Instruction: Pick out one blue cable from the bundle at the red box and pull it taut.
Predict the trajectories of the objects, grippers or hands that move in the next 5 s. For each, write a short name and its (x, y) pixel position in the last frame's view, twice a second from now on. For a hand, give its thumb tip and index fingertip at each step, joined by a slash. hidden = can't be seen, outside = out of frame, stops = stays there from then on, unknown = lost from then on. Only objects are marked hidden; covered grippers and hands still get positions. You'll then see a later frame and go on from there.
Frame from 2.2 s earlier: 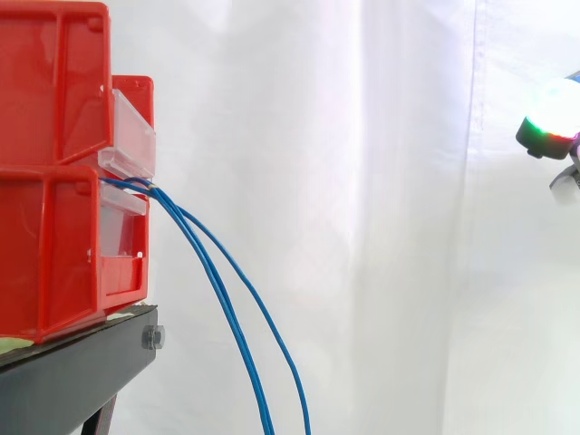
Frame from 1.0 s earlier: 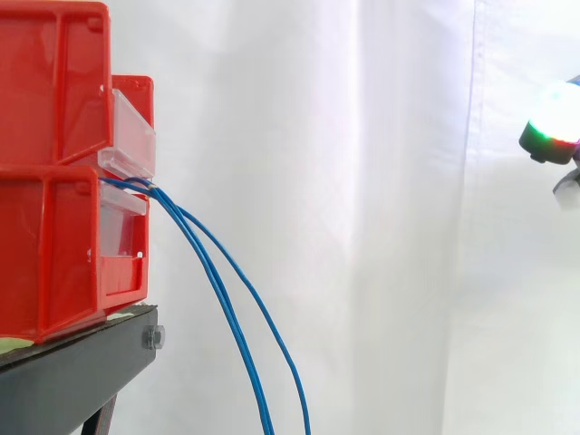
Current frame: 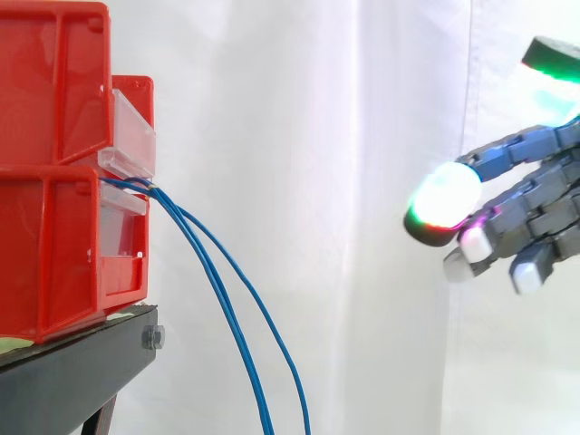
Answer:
blue cable: (243, 277) (243, 277) (243, 277) (243, 277) (243, 277) (243, 277) (243, 277) (243, 277) (244, 277) (252, 271) (261, 264)
blue cable: (215, 281) (215, 281) (215, 281) (215, 281) (215, 281) (215, 281) (215, 281) (215, 281) (217, 281) (238, 274) (259, 267)
blue cable: (219, 283) (219, 283) (219, 283) (219, 283) (219, 283) (219, 283) (219, 283) (220, 283) (221, 283) (241, 275) (262, 267)
five-fingered robot hand: (527, 95)/(422, 207) (480, 112)/(381, 218) (458, 109)/(356, 212) (367, 166)/(272, 270) (303, 175)/(207, 282) (280, 178)/(175, 292) (264, 203)/(150, 322) (256, 225)/(146, 343) (256, 216)/(149, 326) (244, 203)/(155, 294) (233, 191)/(161, 262)

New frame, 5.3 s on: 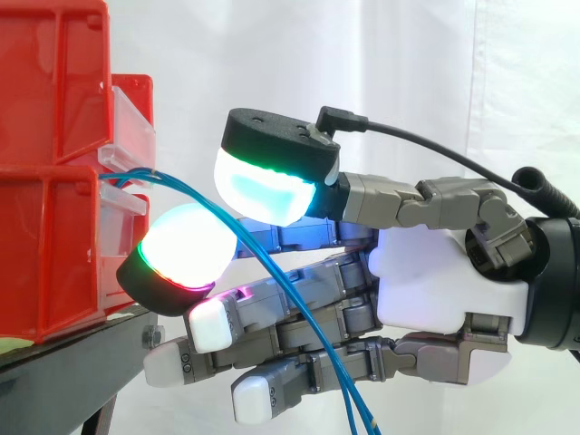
blue cable: (266, 260) (268, 257) (270, 262) (278, 250) (298, 231) (301, 227) (305, 234) (313, 233) (320, 230) (328, 227) (328, 232)
blue cable: (272, 263) (275, 263) (272, 263) (286, 257) (309, 240) (312, 233) (306, 233) (302, 235) (299, 238) (295, 241) (274, 254)
blue cable: (274, 263) (277, 266) (275, 265) (289, 259) (314, 243) (316, 237) (308, 236) (304, 237) (301, 239) (299, 242) (294, 243)
five-fingered robot hand: (227, 184)/(165, 243) (224, 190)/(172, 238) (227, 195)/(186, 247) (231, 187)/(205, 241) (241, 168)/(232, 225) (260, 181)/(238, 219) (247, 138)/(227, 211) (251, 152)/(227, 208) (261, 184)/(231, 206) (272, 216)/(235, 203) (252, 145)/(224, 196)

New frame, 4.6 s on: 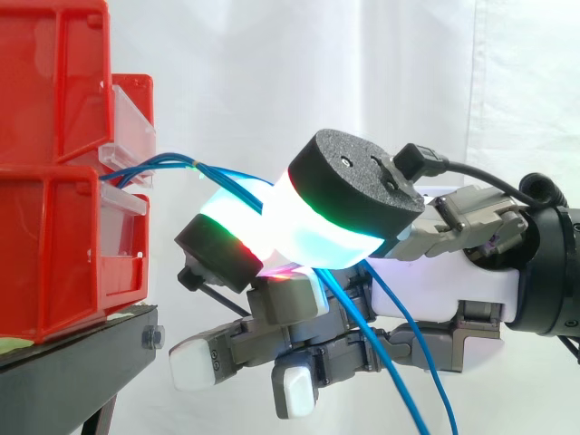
blue cable: (330, 227) (327, 234) (344, 222) (336, 225) (325, 227) (318, 227) (315, 227) (313, 227) (311, 227) (313, 227) (321, 230)
blue cable: (295, 241) (268, 257) (262, 256) (215, 272) (206, 274) (206, 275) (200, 277) (194, 279) (186, 281) (170, 288) (155, 294)
blue cable: (298, 242) (293, 244) (291, 241) (221, 268) (212, 273) (211, 274) (205, 276) (199, 278) (192, 281) (175, 288) (160, 295)
five-fingered robot hand: (274, 223)/(236, 203) (246, 125)/(221, 194) (229, 123)/(218, 185) (231, 132)/(217, 190) (230, 121)/(214, 194) (221, 144)/(207, 194) (223, 142)/(208, 190) (226, 139)/(209, 187) (230, 139)/(212, 186) (236, 150)/(224, 197) (250, 164)/(243, 211)

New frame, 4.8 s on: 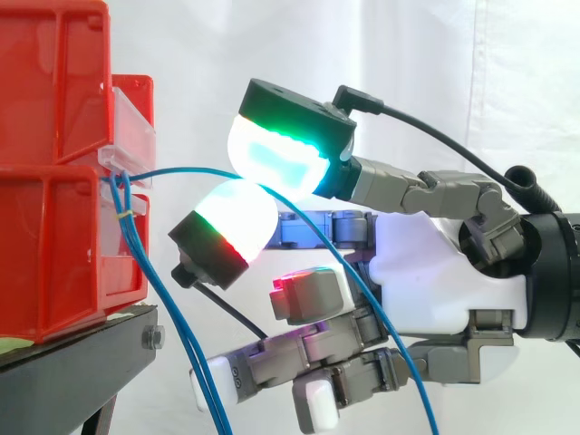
blue cable: (314, 227) (331, 235) (349, 242) (367, 249) (360, 240) (369, 243) (376, 244) (382, 245) stops
blue cable: (160, 292) (148, 297) (135, 301) (122, 306) (118, 305) stops
blue cable: (165, 292) (153, 299) (142, 306) (130, 314) (125, 312) (124, 312) stops
five-fingered robot hand: (239, 157)/(230, 203) (267, 176)/(263, 223) (294, 194)/(296, 243) (322, 213)/(329, 263) (320, 205)/(325, 256) stops

